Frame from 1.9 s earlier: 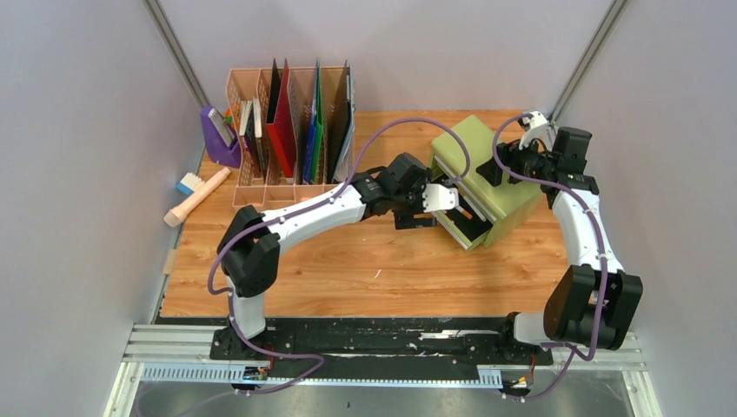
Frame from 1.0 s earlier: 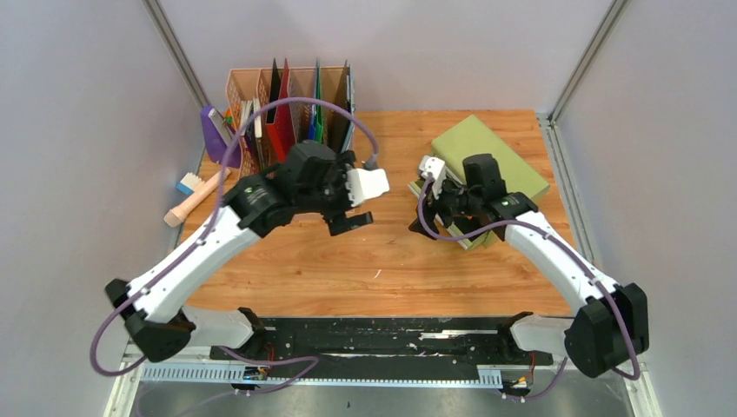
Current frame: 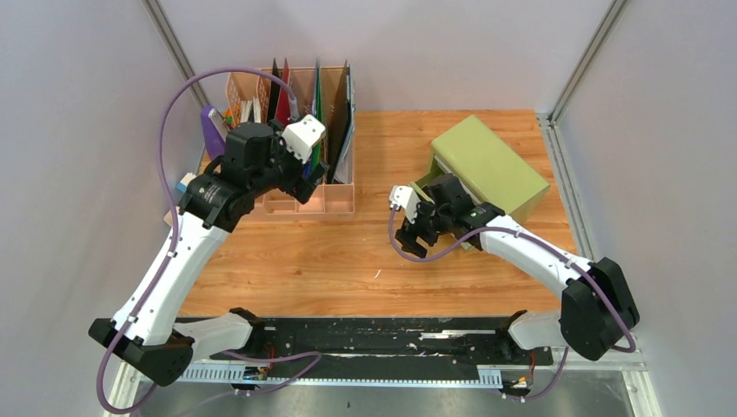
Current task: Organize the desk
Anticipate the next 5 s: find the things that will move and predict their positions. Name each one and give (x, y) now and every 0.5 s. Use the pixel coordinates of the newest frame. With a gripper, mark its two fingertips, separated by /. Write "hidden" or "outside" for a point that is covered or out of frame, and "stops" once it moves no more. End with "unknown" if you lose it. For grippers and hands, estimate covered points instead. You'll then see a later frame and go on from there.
robot's left gripper: (291, 153)/(320, 178) (303, 172)/(329, 198) stops
robot's right gripper: (402, 249)/(411, 223) (407, 238)/(419, 212) (408, 235)/(420, 212) (408, 243)/(419, 220) (413, 239)/(424, 217) (414, 238)/(426, 216) (423, 232)/(436, 212) (419, 235)/(431, 214) (428, 236)/(440, 216) stops

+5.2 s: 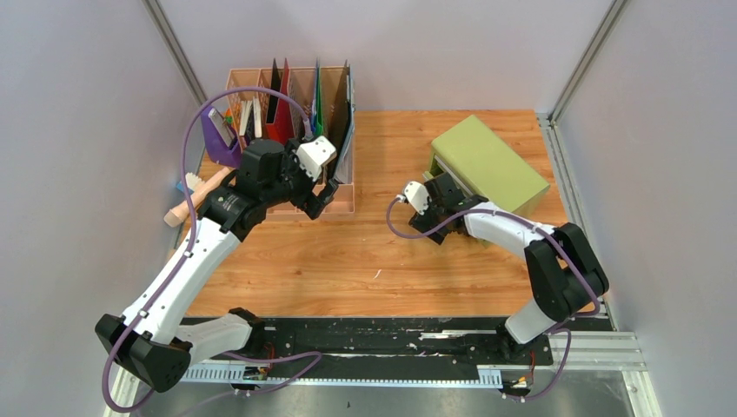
green drawer cabinet: (488, 179) (488, 179) (488, 179) (488, 179) (488, 179) (491, 176) (500, 171) (507, 168) stops
robot's left gripper: (308, 170)/(332, 196) (307, 170)/(332, 196) (307, 171)/(332, 196) (307, 171)/(332, 196) (307, 171)/(331, 196) (304, 170)/(329, 196) (304, 170)/(330, 197) (306, 170)/(331, 197) (301, 170)/(327, 196) (288, 165)/(318, 188) (245, 162)/(282, 173)
robot's right gripper: (434, 233)/(447, 213) (438, 232)/(450, 212) (446, 227)/(459, 208) (439, 229)/(451, 209) (410, 202)/(422, 182) (419, 183)/(431, 165) (437, 163)/(452, 147) (437, 163)/(456, 147) (428, 141)/(457, 125) (452, 123)/(487, 113) (492, 114)/(525, 118)

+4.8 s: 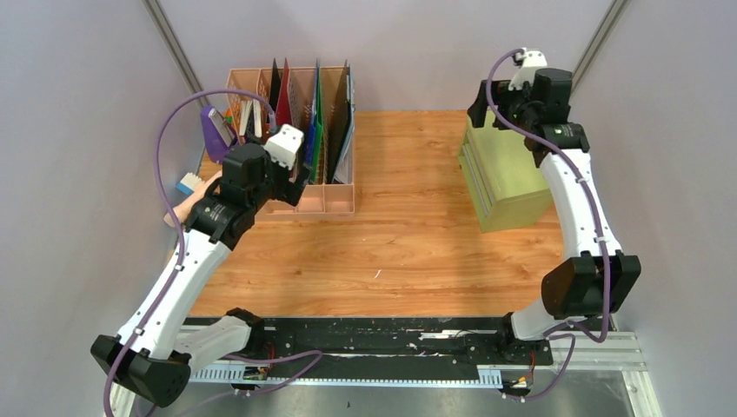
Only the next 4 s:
robot's left gripper: (266, 162)/(300, 178) (217, 170)/(257, 173) (203, 174)/(245, 174) (215, 170)/(255, 169) (222, 181)/(261, 180) (226, 182)/(265, 183) (222, 181)/(261, 183) (227, 183)/(265, 186) (229, 185)/(267, 188)
robot's right gripper: (471, 110)/(507, 108) (495, 132)/(527, 136) (491, 161)/(525, 159) (492, 168)/(527, 166) (496, 165)/(532, 163) (493, 172)/(530, 165) (491, 176)/(529, 166) stops

